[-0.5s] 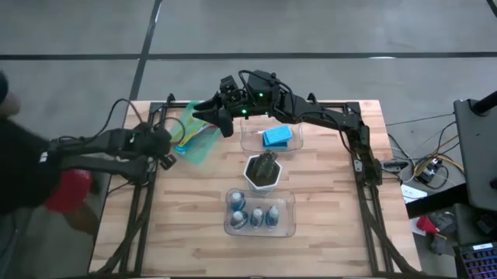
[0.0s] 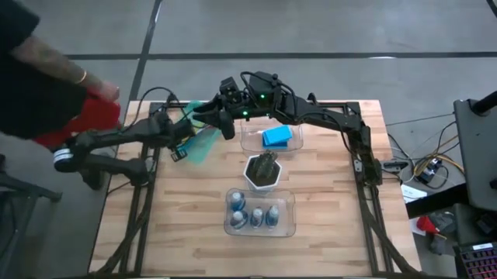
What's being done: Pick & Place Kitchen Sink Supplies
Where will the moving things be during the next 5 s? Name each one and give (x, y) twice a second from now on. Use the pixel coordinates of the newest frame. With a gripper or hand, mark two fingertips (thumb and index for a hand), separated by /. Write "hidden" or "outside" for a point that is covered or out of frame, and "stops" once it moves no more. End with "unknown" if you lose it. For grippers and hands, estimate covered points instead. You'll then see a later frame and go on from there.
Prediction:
passerby's hand: (119, 89)/(116, 99) (158, 64)/(155, 73) (196, 40)/(194, 47) outside outside outside outside outside outside outside outside
robot's left gripper: (173, 135)/(173, 136) (178, 135)/(179, 137) (177, 131)/(180, 136) (191, 135)/(192, 136) (187, 121)/(187, 121) (178, 126)/(178, 126) (177, 139)/(177, 139) (175, 147)/(175, 147) (185, 151)/(185, 151) (194, 150)/(194, 150) (195, 149)/(195, 149)
robot's right gripper: (194, 116)/(195, 110) (194, 116)/(195, 110) (195, 114)/(196, 109) (206, 114)/(206, 111) (231, 124)/(231, 124) (260, 142)/(260, 142) (285, 150)/(285, 150) (303, 155)/(303, 155) (311, 159)/(311, 158) stops

